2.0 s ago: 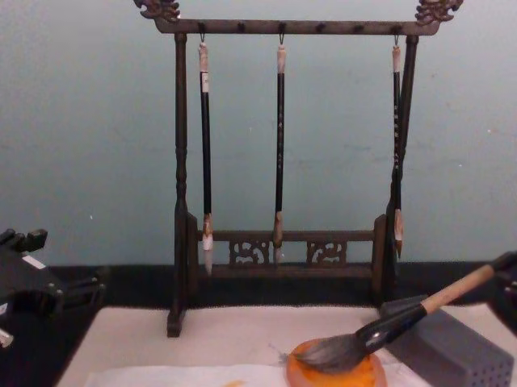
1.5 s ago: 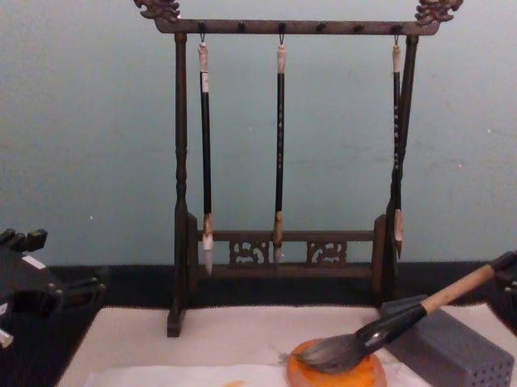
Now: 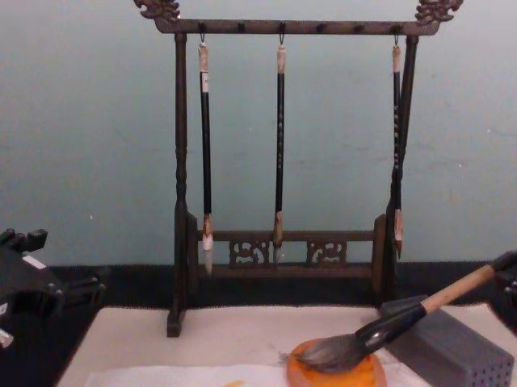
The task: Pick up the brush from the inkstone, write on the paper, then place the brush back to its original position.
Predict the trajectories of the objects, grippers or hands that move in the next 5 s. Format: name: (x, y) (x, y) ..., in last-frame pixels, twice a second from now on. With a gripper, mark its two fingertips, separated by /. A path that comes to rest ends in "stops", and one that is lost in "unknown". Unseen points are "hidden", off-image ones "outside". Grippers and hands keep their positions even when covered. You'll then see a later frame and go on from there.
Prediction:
right gripper: (501, 276)/(515, 254) (501, 275)/(515, 253) (497, 263)/(515, 248) (514, 254)/(515, 248) (504, 266)/(515, 258) (479, 267)/(491, 262) (476, 260)/(459, 257) (460, 257)/(445, 253) (463, 263)/(450, 259) (466, 269)/(455, 264) (466, 271)/(456, 265)

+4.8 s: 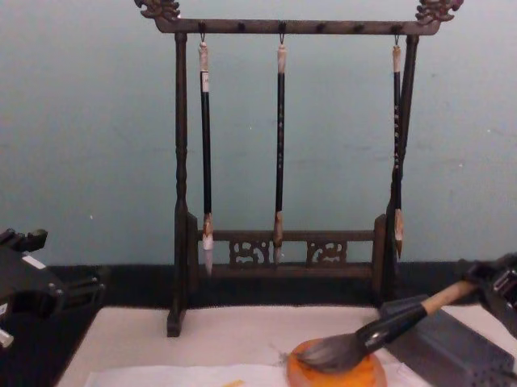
large calligraphy brush: (402, 317) (398, 315) (394, 304) (398, 273) (402, 238) (391, 222) (362, 265) (334, 308) (338, 335) (363, 335) (362, 316)
right gripper: (469, 273)/(458, 267) (459, 264)/(448, 259) (448, 245)/(437, 239) (437, 202)/(427, 197) (425, 157)/(417, 153) (404, 136)/(396, 132) (369, 170)/(360, 166) (336, 207)/(328, 203) (340, 241)/(332, 236) (368, 245)/(359, 241) (370, 226)/(362, 221)

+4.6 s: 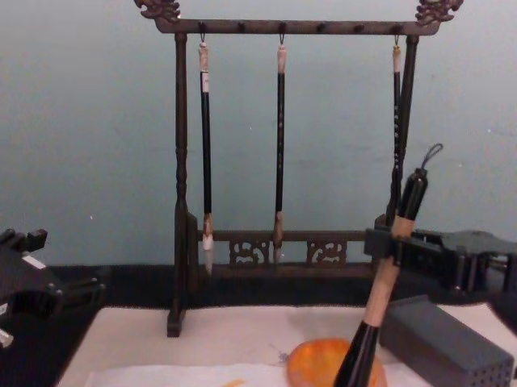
large calligraphy brush: (368, 334) (360, 312) (352, 290) (323, 309) (321, 330) (341, 334) (364, 326) (354, 293) (371, 261) (402, 255) (408, 272)
right gripper: (374, 245)/(366, 240) (369, 221)/(361, 216) (364, 198)/(355, 193) (334, 216)/(325, 211) (333, 240)/(325, 234) (355, 248)/(347, 242) (381, 242)/(372, 237) (378, 205)/(369, 201) (413, 175)/(404, 170) (461, 181)/(451, 175) (470, 206)/(460, 201)

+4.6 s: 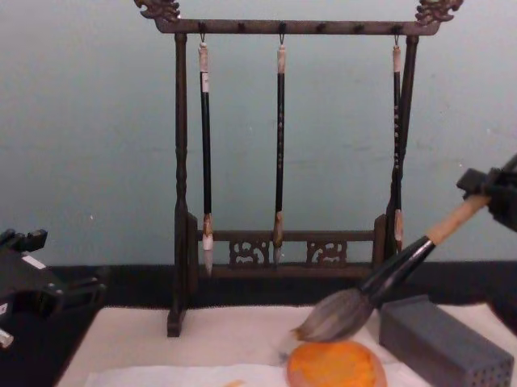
large calligraphy brush: (409, 256) (408, 277) (407, 297) (406, 318) stops
right gripper: (470, 184)/(460, 178) (470, 212)/(460, 206) (470, 240)/(459, 235) (470, 268)/(459, 263) (471, 270)/(460, 264) (472, 271)/(461, 265) (471, 262)/(457, 260) (470, 251)/(452, 253) (473, 242)/(453, 245) (487, 240)/(467, 244) (507, 247)/(493, 253)

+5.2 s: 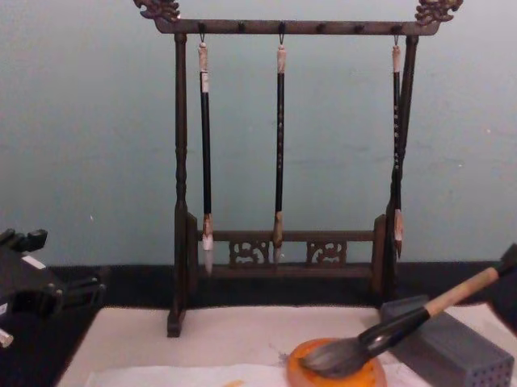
large calligraphy brush: (408, 318) (408, 318) (408, 318) (405, 319) (402, 320) (400, 321) stops
right gripper: (515, 252)/(504, 258) (494, 252)/(511, 256) (473, 252)/(515, 253) (439, 264)/(501, 253) (438, 258)/(500, 246) (437, 251)/(499, 238) (435, 244)/(498, 231) stops

